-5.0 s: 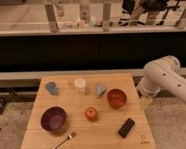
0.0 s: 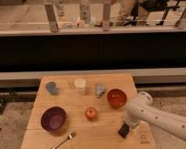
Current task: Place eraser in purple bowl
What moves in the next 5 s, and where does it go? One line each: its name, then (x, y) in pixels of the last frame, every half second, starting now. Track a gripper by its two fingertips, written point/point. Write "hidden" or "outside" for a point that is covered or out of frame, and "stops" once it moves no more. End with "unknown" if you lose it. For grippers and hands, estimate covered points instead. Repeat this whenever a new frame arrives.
robot's right gripper: (134, 133)/(120, 116) (132, 131)/(120, 118) (130, 128)/(122, 119) (128, 122)/(126, 121) (131, 131)/(121, 121) (136, 136)/(119, 120) (137, 134)/(119, 119) (136, 133)/(119, 117) (134, 134)/(120, 119) (130, 129)/(125, 123) (129, 127)/(127, 125)

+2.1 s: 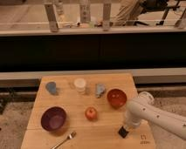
black rectangular eraser: (126, 128) (126, 128) (126, 126) (126, 127) (126, 127) (127, 128) (126, 128) (120, 127) (114, 126) (108, 125) (103, 124)
robot's right gripper: (132, 132)/(121, 121) (136, 135)/(119, 120) (136, 134)/(119, 118) (135, 133)/(119, 117) (133, 133)/(121, 120) (129, 127)/(126, 124) (129, 127)/(126, 124) (128, 125)/(127, 124) (127, 123)/(126, 122) (124, 120)/(123, 119) (117, 119)/(116, 118)

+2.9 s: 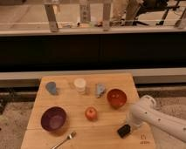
black rectangular eraser: (127, 128) (121, 127) (115, 126) (110, 125) (104, 124) (98, 123) (92, 122) (86, 121) (81, 120) (75, 119) (69, 118)
robot's right gripper: (129, 127)/(127, 125) (129, 125)/(127, 124) (127, 123)/(126, 122) (125, 121)/(123, 120) (118, 119)/(117, 118) (112, 117)/(111, 117) (105, 116)/(103, 115) (94, 114)/(93, 113) (86, 113)/(85, 112) (80, 113)/(79, 112) (72, 113)/(70, 113)

